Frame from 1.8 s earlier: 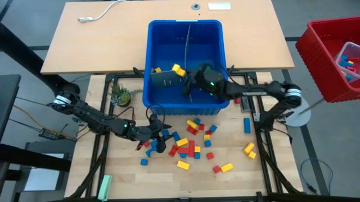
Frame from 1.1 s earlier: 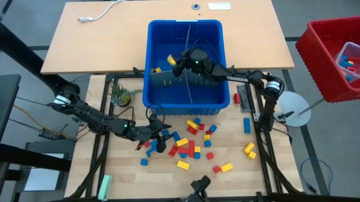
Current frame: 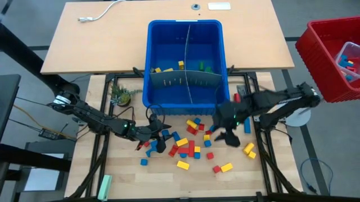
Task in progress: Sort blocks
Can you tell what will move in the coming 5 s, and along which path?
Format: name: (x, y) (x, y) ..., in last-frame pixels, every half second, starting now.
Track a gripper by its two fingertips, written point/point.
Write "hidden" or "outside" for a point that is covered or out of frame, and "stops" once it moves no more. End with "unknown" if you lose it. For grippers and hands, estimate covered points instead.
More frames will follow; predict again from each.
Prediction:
yellow rectangular block: (227, 167) (227, 167) (227, 167) (227, 167) (223, 162) (210, 139) (196, 110) (185, 74) (179, 54) hidden hidden
robot's right gripper: (216, 141)/(213, 133) (228, 159)/(225, 151) (231, 174)/(226, 163) (228, 172)/(225, 163) (227, 170)/(226, 166) (217, 157)/(217, 152) (195, 113)/(196, 108) (182, 74)/(185, 70) (176, 53)/(179, 50) (179, 55)/(184, 48) (194, 100)/(195, 91)

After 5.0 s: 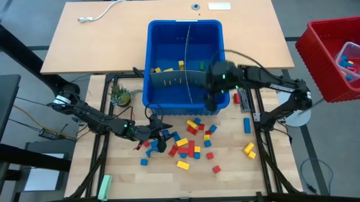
yellow rectangular block: (182, 142) (182, 142) (182, 142) (182, 142) hidden (182, 142) (182, 142) (183, 142) (184, 133) (186, 111) (179, 76)
robot's left gripper: (173, 127)/(176, 135) (174, 128)/(177, 136) (168, 132)/(170, 140) (182, 140)/(184, 148) (189, 137)/(191, 145) (189, 133)/(192, 140) (189, 132)/(193, 141) (187, 133)/(192, 142) (189, 136)/(191, 140) (192, 125)/(194, 130) (180, 65)/(184, 70)
robot's right gripper: (194, 100)/(195, 91) (204, 128)/(202, 119) (203, 138)/(203, 131) (202, 142)/(201, 136) (204, 148)/(204, 141) stops

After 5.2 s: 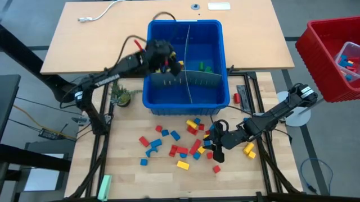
yellow rectangular block: (171, 56) (163, 57) (178, 64) stops
yellow cube: (201, 150) (201, 150) (201, 150) (201, 150) (201, 150) hidden hidden (197, 145) (183, 86) (180, 54) (181, 58)
red cube: (210, 156) (210, 156) (210, 156) (210, 156) hidden (230, 152) (231, 152) stops
robot's left gripper: (170, 49)/(175, 53) (161, 40)/(167, 44) (165, 51)/(172, 58) (167, 97)/(172, 108) (178, 132)/(181, 143) (174, 141)/(177, 150) (174, 140)/(177, 150) (172, 139)/(175, 149) (162, 123)/(166, 133) (162, 121)/(167, 131) (162, 119)/(166, 129)
robot's right gripper: (203, 147)/(203, 141) (202, 145)/(203, 139) (203, 146)/(203, 139) (203, 149)/(203, 141) (205, 158)/(201, 148) (201, 154)/(197, 146) (203, 153)/(200, 146) (197, 146)/(195, 142) (179, 79)/(181, 74) (178, 51)/(181, 48) (177, 56)/(184, 47)

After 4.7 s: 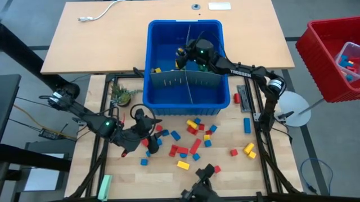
yellow cube: (181, 51) (181, 62) (182, 71) (182, 71) (182, 71) (182, 71) (182, 71) hidden hidden (181, 70) (181, 70)
yellow rectangular block: (183, 165) (183, 165) (183, 165) (183, 165) hidden hidden (180, 129) (178, 74) (177, 59) (168, 69) (168, 69)
robot's right gripper: (176, 50)/(182, 45) (181, 76)/(183, 65) (187, 142)/(184, 130) (185, 164)/(184, 153) (182, 171)/(182, 161) (182, 167)/(182, 162) (180, 142)/(180, 137) (175, 72)/(178, 67) (175, 53)/(179, 49) (181, 72)/(185, 63) (208, 130)/(206, 120)

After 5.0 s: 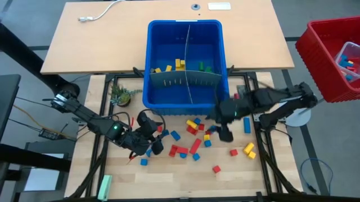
robot's right gripper: (208, 130)/(206, 120) (209, 134)/(213, 127) (206, 140)/(213, 134) (201, 139)/(208, 135) (203, 137)/(207, 133) (203, 134)/(205, 132) (197, 120)/(197, 118) (207, 133)/(207, 126) (212, 141)/(211, 132) (208, 143)/(206, 136) (206, 140)/(205, 136)

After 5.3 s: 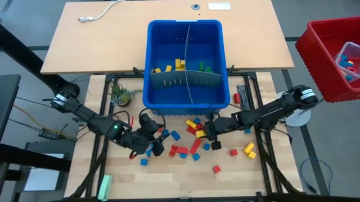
yellow cube: (200, 134) (182, 86) (178, 61) hidden hidden hidden hidden hidden hidden hidden hidden
robot's right gripper: (198, 136)/(197, 131) (179, 87)/(181, 82) (173, 56)/(176, 52) (173, 57)/(179, 49) (195, 99)/(196, 88) (200, 139)/(199, 129) (198, 136)/(199, 128) (194, 129)/(195, 123) (190, 126)/(192, 121) (191, 128)/(193, 123) (192, 130)/(193, 124)

